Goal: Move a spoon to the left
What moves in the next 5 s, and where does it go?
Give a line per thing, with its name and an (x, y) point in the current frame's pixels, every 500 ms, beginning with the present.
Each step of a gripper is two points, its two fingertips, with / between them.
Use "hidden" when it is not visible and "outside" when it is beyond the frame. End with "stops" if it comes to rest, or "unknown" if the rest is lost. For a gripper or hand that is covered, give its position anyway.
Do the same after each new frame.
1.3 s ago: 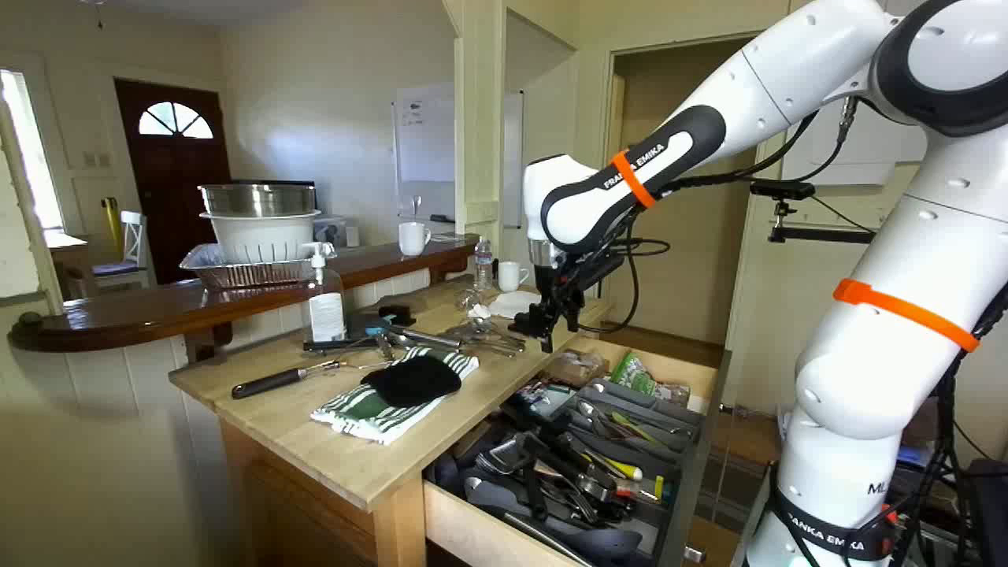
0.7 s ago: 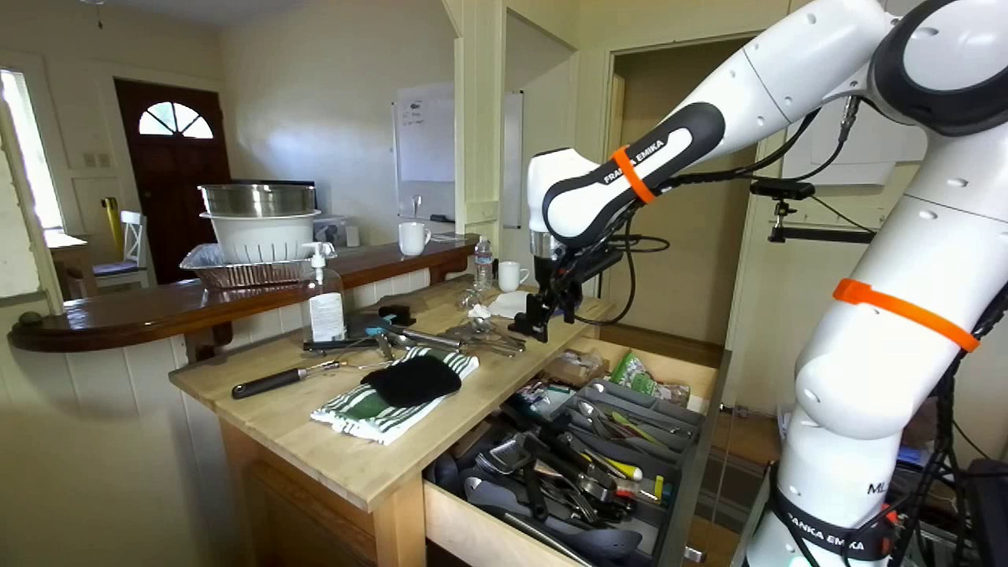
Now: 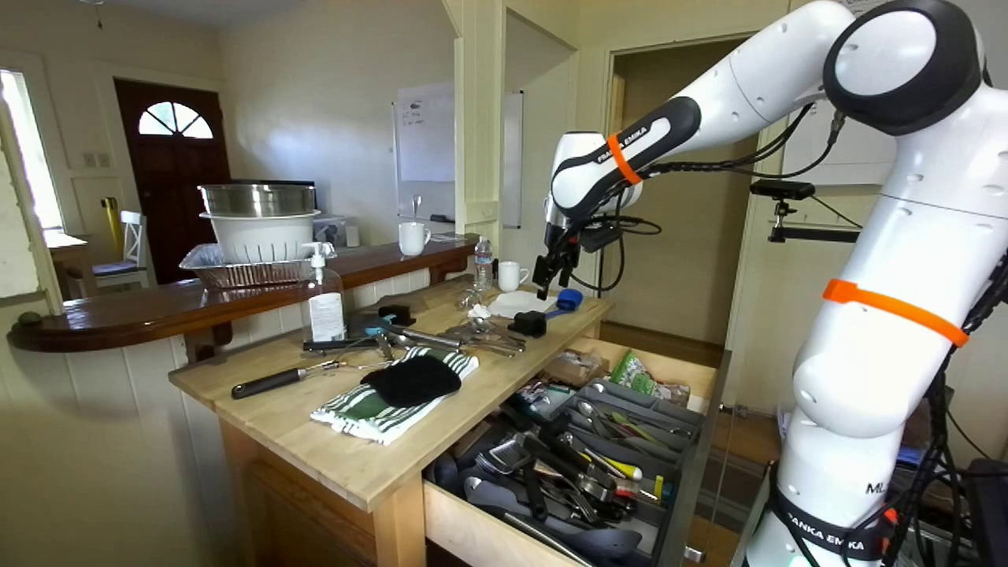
gripper: (562, 288)/(543, 300) (537, 285)/(522, 297) (518, 304)/(501, 313) (518, 303)/(500, 311) (522, 303)/(504, 311) (514, 310)/(501, 316) (504, 321)/(493, 325) (496, 330)/(489, 333) stops

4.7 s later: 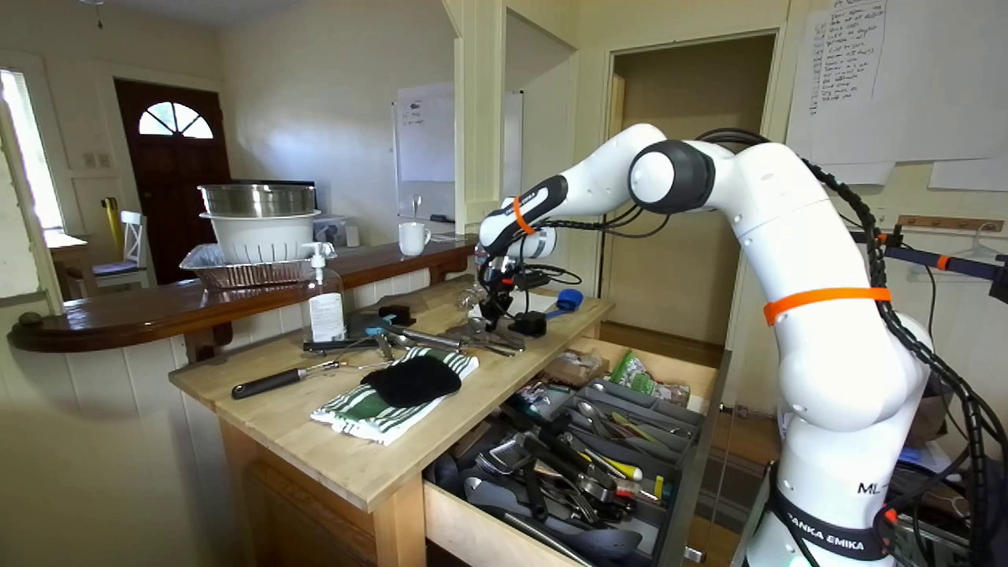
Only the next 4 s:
metal spoon: (498, 334) (496, 331) (491, 332) (486, 340) (482, 347) stops
gripper: (491, 333)/(489, 333) (490, 330)/(489, 331) (486, 333)/(484, 333) (481, 342)/(480, 343) (477, 350)/(476, 351) (474, 347)/(473, 348) (470, 352)/(470, 353) (470, 351)/(468, 355) (490, 332)/(478, 339)

